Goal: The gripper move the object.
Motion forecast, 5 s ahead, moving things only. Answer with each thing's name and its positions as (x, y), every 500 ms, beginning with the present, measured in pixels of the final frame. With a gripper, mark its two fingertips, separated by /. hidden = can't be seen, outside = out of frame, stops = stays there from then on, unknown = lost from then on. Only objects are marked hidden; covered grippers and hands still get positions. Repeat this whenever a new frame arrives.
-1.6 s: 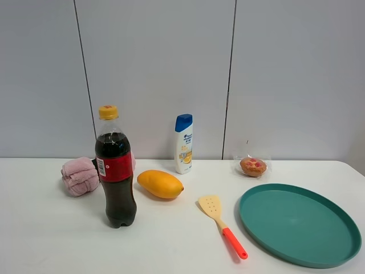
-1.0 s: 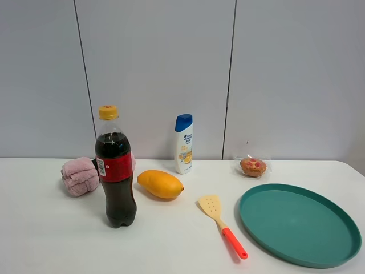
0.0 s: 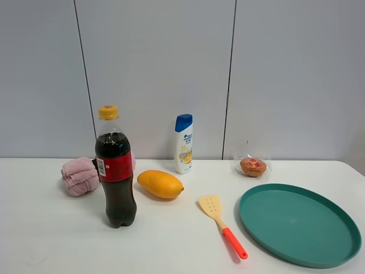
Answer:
black robot gripper: outside outside outside outside outside (208, 102)/(269, 98) (228, 129)/(291, 129) (220, 156)/(283, 157) (207, 183)/(268, 183) (194, 209)/(253, 210) (187, 229)/(244, 232)

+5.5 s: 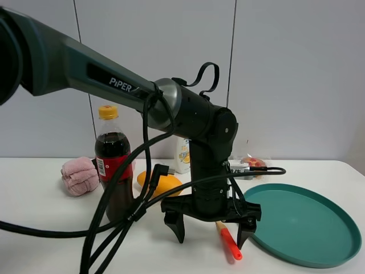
spatula with red handle: (220, 225) (220, 225) (213, 221) (205, 138) (196, 55) hidden hidden (1, 84) (4, 145) (21, 188) (54, 189)
black robot gripper: (181, 243)/(240, 249) (180, 245)/(235, 253) (205, 249)/(217, 252) (192, 165)/(205, 169) (178, 82)/(192, 86) outside outside outside outside (9, 219)/(18, 223) (33, 215)/(48, 217)

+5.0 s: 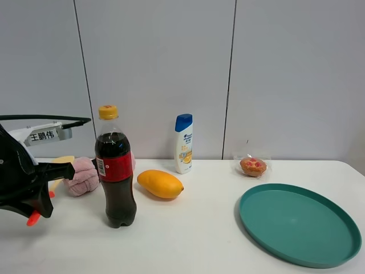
spatula with red handle: (54, 189) (55, 202) (62, 203) (64, 215) (66, 218) (69, 230) stops
black robot gripper: (33, 215)/(48, 217) (32, 229)/(47, 231) (33, 229)/(46, 234) (33, 241)/(47, 246) (35, 244)/(49, 249) (23, 244)/(68, 254) (12, 177)/(53, 185) (0, 108)/(38, 112) outside outside outside

